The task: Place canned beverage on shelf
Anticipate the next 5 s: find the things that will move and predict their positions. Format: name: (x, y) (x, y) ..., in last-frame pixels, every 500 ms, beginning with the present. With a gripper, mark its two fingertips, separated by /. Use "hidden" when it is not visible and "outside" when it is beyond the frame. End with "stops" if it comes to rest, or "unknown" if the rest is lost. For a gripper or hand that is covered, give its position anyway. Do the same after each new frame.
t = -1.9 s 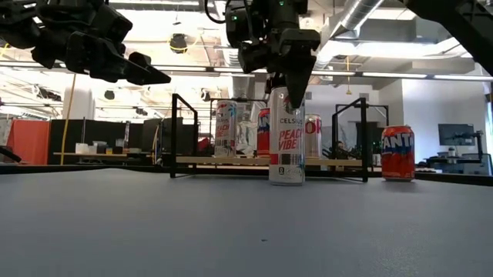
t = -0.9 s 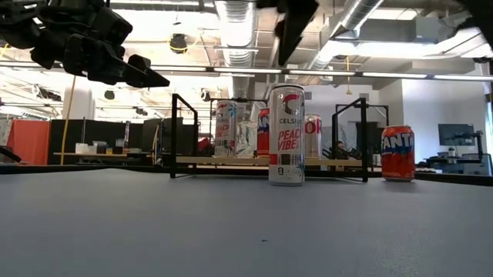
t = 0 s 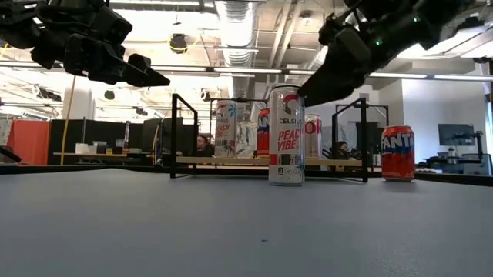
white Celsius Peach Vibe can: (287, 135) (287, 135) (287, 135) (253, 94) (230, 107) (221, 114) (222, 118) (222, 122) stops
robot's left gripper: (168, 81)/(148, 77) (168, 81)/(148, 77) (168, 82)/(148, 77) (168, 82)/(147, 78) (167, 85)/(147, 80) (167, 85)/(147, 81) (167, 89)/(147, 85) stops
robot's right gripper: (293, 98)/(297, 108) (280, 103)/(285, 114) (271, 101)/(276, 109) (247, 62)/(251, 70) (207, 75)/(214, 80) (214, 83)/(221, 88) (211, 91)/(218, 95) (211, 93)/(220, 98) (212, 94)/(221, 99) (211, 91)/(223, 96) (212, 63)/(220, 70)

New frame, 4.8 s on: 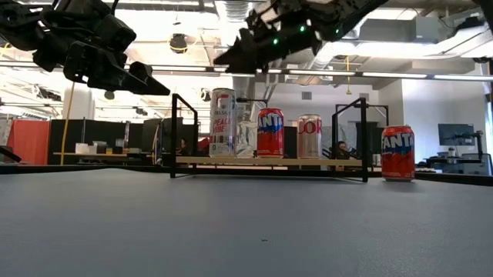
robot's right gripper: (214, 68)/(225, 75) (208, 67)/(210, 72) (212, 118)/(212, 118) (216, 121)/(216, 121) (216, 118)/(216, 118) (217, 116)/(217, 116) (220, 116)/(220, 116) (219, 110)/(219, 110) (219, 108)/(219, 108) (215, 97)/(215, 97) (257, 69)/(257, 69)

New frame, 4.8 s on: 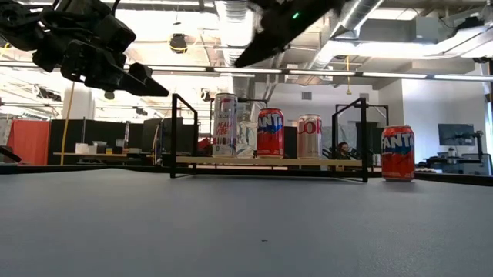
robot's right gripper: (230, 72)/(230, 72) (334, 97)/(334, 97) (410, 121)/(410, 121) (416, 123)/(416, 123) (345, 92)/(345, 92) (418, 23)/(418, 23) outside outside outside outside outside

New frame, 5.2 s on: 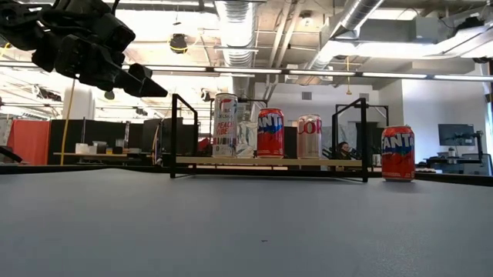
silver Diet Coke can: hidden hidden hidden (491, 117) (422, 116) (413, 136) (393, 142) (397, 146) stops
robot's right gripper: outside outside outside outside (426, 99)/(438, 110) (413, 120)/(422, 124) (391, 128)/(398, 133) (390, 125)/(402, 132) (353, 85)/(361, 98) (330, 28)/(334, 38) outside

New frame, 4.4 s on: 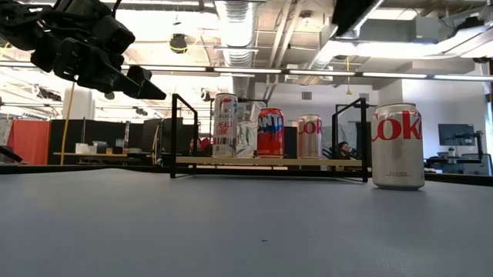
silver Diet Coke can: (398, 146) (398, 146) (398, 146) (398, 146) (398, 146) (398, 146) (398, 146) (399, 146) (388, 136) (355, 116) (320, 113)
robot's right gripper: (333, 37)/(337, 47) outside outside/(348, 1) (357, 24)/(357, 43) (364, 47)/(371, 71) (384, 87)/(400, 99) (384, 107)/(399, 115) (387, 128)/(402, 134) (388, 132)/(400, 138) (345, 90)/(354, 101) (318, 99)/(323, 105)

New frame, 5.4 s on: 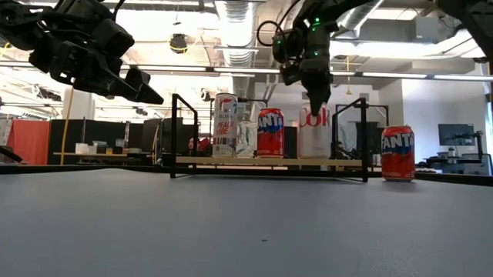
robot's left gripper: (161, 100)/(136, 93) (161, 100)/(136, 93) (161, 100)/(136, 93) (160, 101)/(136, 93) (161, 101)/(137, 92) (161, 103)/(139, 95) (162, 108)/(141, 101) stops
robot's right gripper: (315, 119)/(317, 123) (318, 120)/(321, 124) (312, 102)/(317, 108) (309, 62)/(311, 69) (312, 105)/(313, 106) (315, 129)/(315, 129) (315, 128)/(315, 128) (316, 128)/(316, 128) (318, 129)/(318, 129) (314, 118)/(314, 118) (359, 90)/(359, 90)

